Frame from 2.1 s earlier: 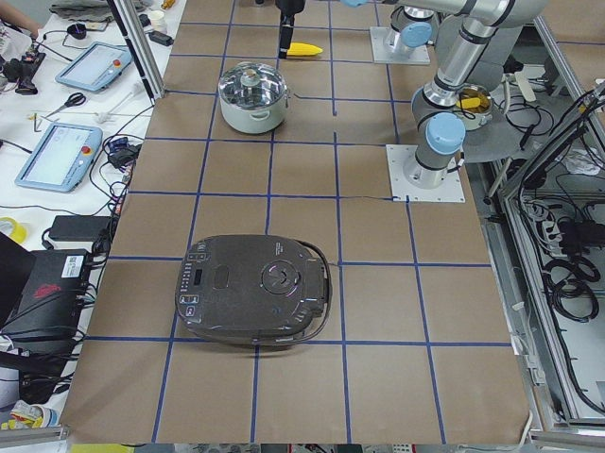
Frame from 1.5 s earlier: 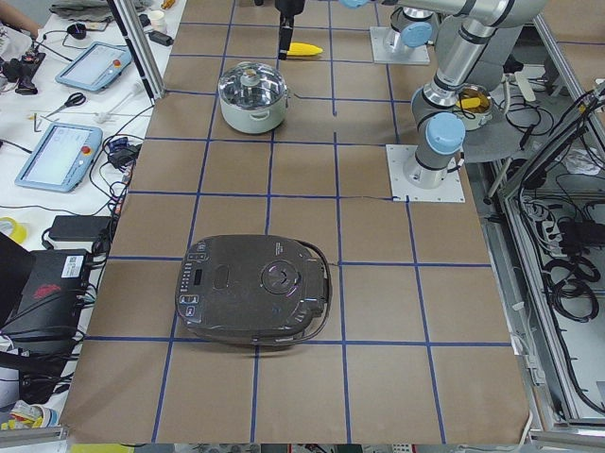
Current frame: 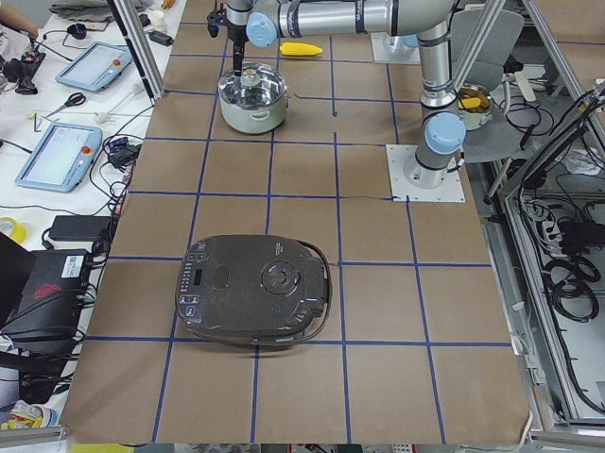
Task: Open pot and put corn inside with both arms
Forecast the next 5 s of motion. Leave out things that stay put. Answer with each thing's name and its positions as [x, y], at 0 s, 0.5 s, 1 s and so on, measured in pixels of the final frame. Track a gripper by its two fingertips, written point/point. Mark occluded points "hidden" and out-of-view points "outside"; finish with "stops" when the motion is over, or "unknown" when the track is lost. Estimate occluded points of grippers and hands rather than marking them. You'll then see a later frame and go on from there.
glass pot lid: [252, 85] [252, 85] [252, 85] [251, 84] [249, 83] [248, 88] [249, 112] [253, 158] [256, 182] [261, 190] [264, 193]
robot's left gripper: [238, 78]/[240, 61] [244, 81]/[246, 65] [249, 85]/[251, 69] [250, 85]/[251, 72] [248, 82]/[249, 73] [248, 79]/[248, 70] [246, 108]/[246, 98] [251, 160]/[252, 148] [254, 184]/[255, 172] [259, 190]/[261, 178] [262, 191]/[264, 179]

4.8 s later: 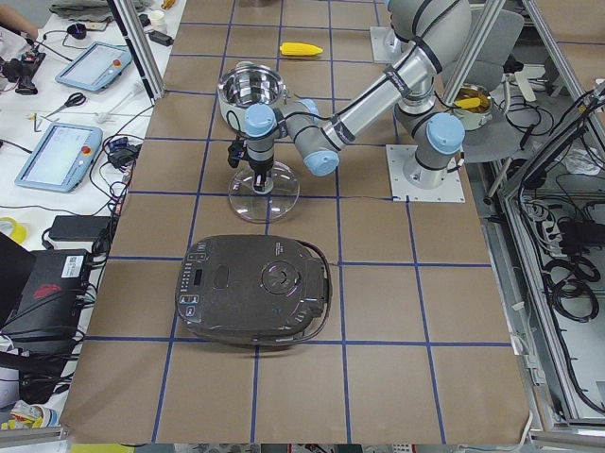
yellow corn cob: [301, 49] [301, 49] [301, 49] hidden hidden hidden [300, 49] [296, 46] [289, 42] [262, 30] [257, 53]
robot's left gripper: [262, 191]/[264, 179] [262, 191]/[264, 179] [262, 192]/[265, 178] [260, 179]/[264, 160] [266, 115]/[271, 96] [285, 81]/[287, 63] [291, 59]/[294, 40] [287, 56]/[290, 37] [287, 57]/[290, 38] [288, 59]/[290, 40] [285, 63]/[287, 43]
robot's right gripper: outside outside outside outside [272, 22]/[275, 10] [294, 50]/[296, 39] [301, 59]/[303, 49] [302, 59]/[304, 53] [291, 51]/[292, 46] [264, 42]/[266, 36] [251, 66]/[253, 62]

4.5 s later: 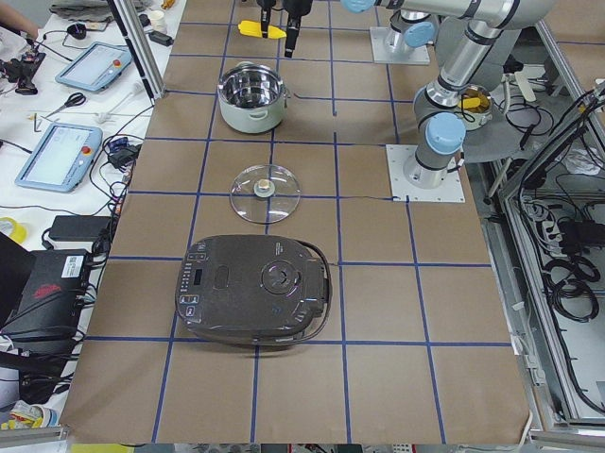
yellow corn cob: [262, 30] [257, 53] [253, 75] [250, 89] [250, 93] [249, 97] stops
robot's right gripper: [265, 42]/[266, 36] [251, 66]/[253, 61] [251, 94]/[252, 89] [256, 98]/[258, 90] [260, 65]/[261, 51] [268, 12]/outside outside stops

